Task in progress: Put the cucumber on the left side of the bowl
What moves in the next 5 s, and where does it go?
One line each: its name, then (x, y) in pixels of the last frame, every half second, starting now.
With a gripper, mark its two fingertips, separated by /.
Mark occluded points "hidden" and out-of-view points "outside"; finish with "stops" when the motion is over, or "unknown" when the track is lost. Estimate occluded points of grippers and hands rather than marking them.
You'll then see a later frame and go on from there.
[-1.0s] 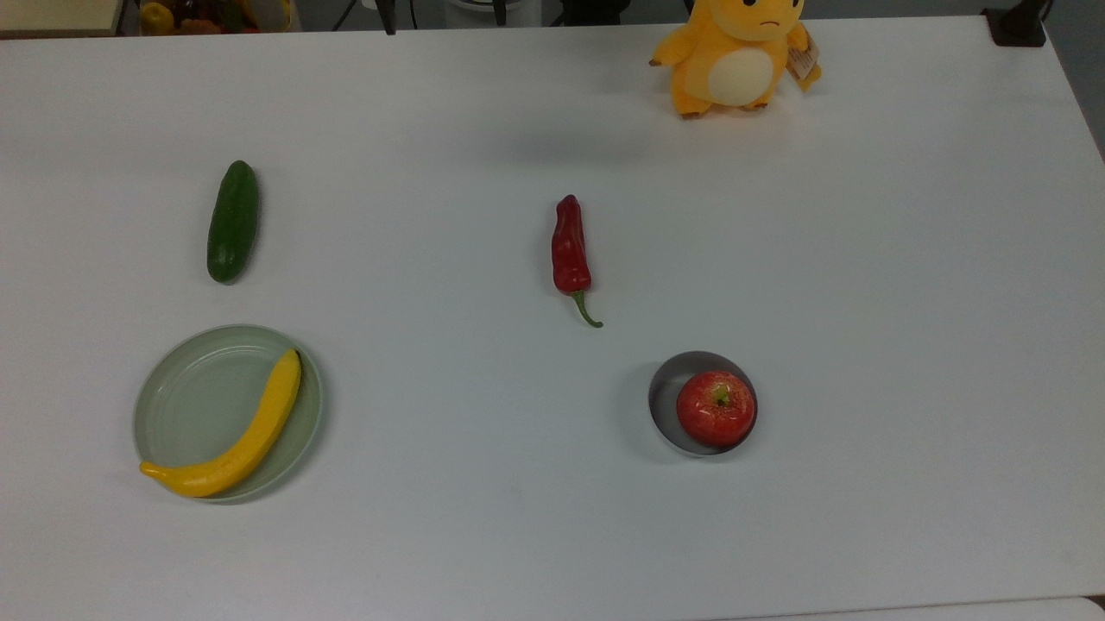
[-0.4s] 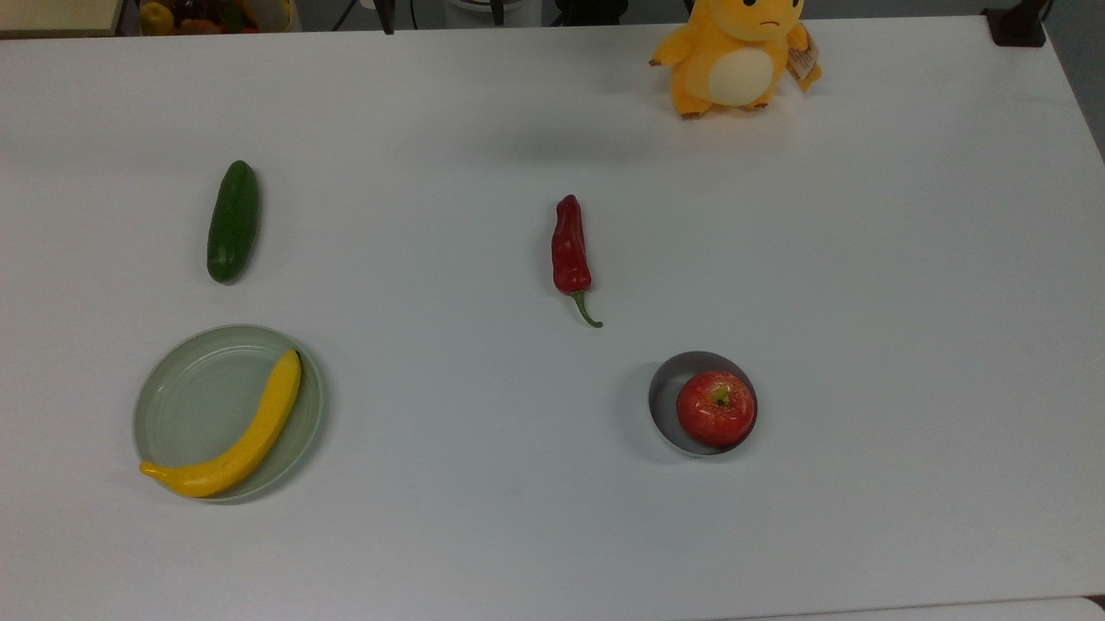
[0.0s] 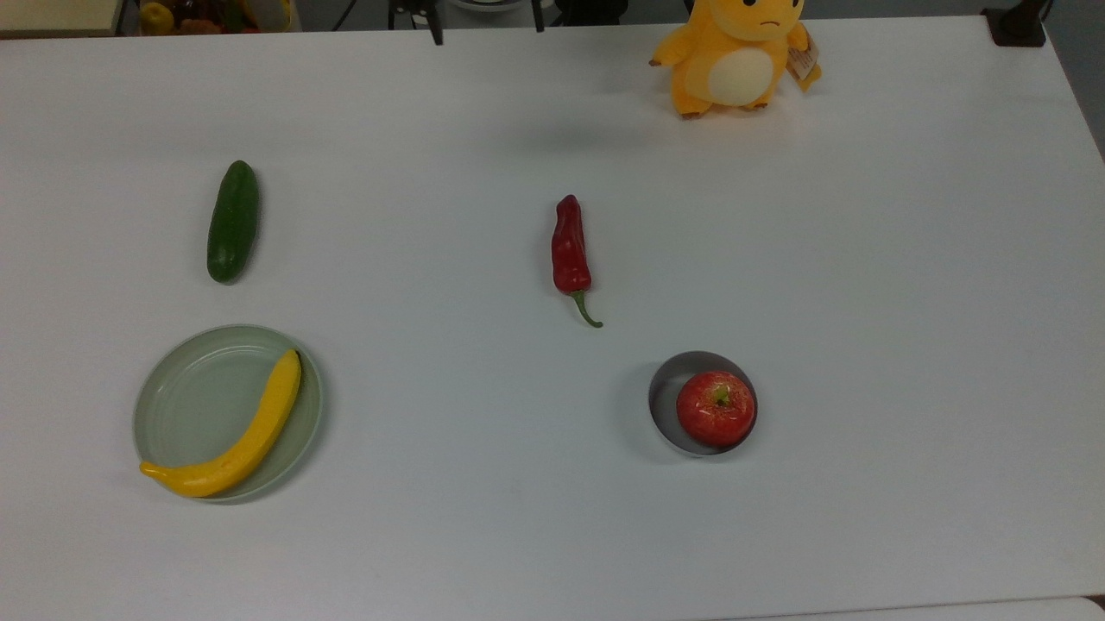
green cucumber: (233, 221) (233, 221) (233, 221) (233, 222) (237, 226) (296, 234) (483, 260) (695, 303) (777, 341) (775, 367) (775, 379)
black robot gripper: (439, 43)/(539, 31) (412, 76)/(501, 68) (236, 157)/(322, 158) (198, 205)/(267, 210) (216, 218)/(261, 221) (273, 227)/(322, 227) (456, 255)/(510, 247) (665, 301)/(720, 287) (749, 341)/(799, 328) (751, 367)/(798, 355) (740, 367)/(799, 356)

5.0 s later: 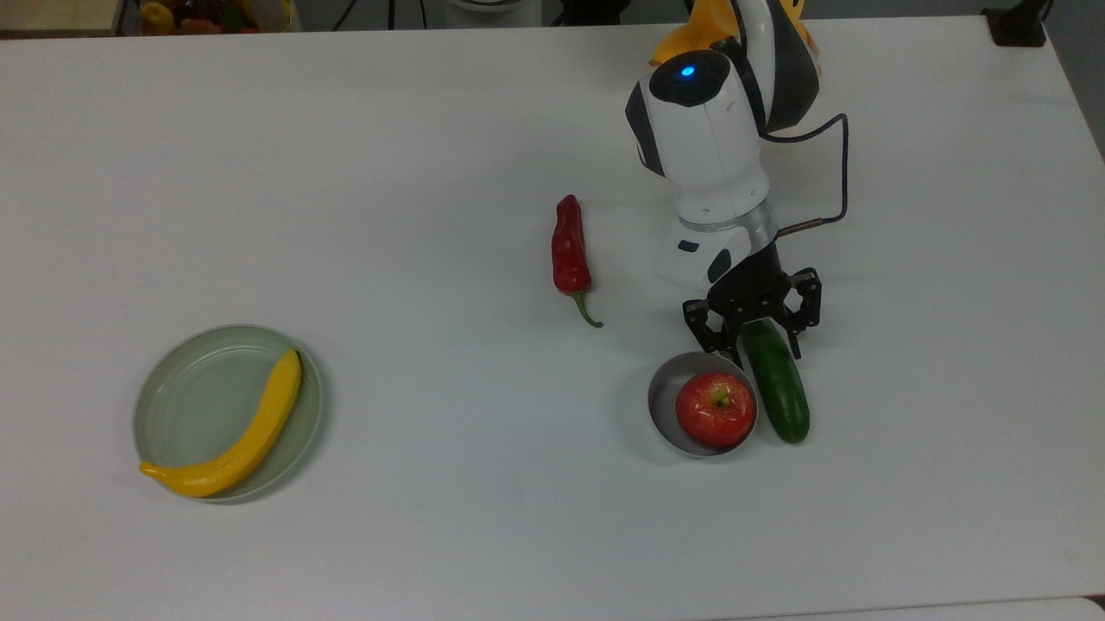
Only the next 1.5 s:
black robot gripper: (741, 367)/(798, 357) (734, 364)/(823, 341) (691, 285)/(792, 262) (535, 63)/(645, 51)

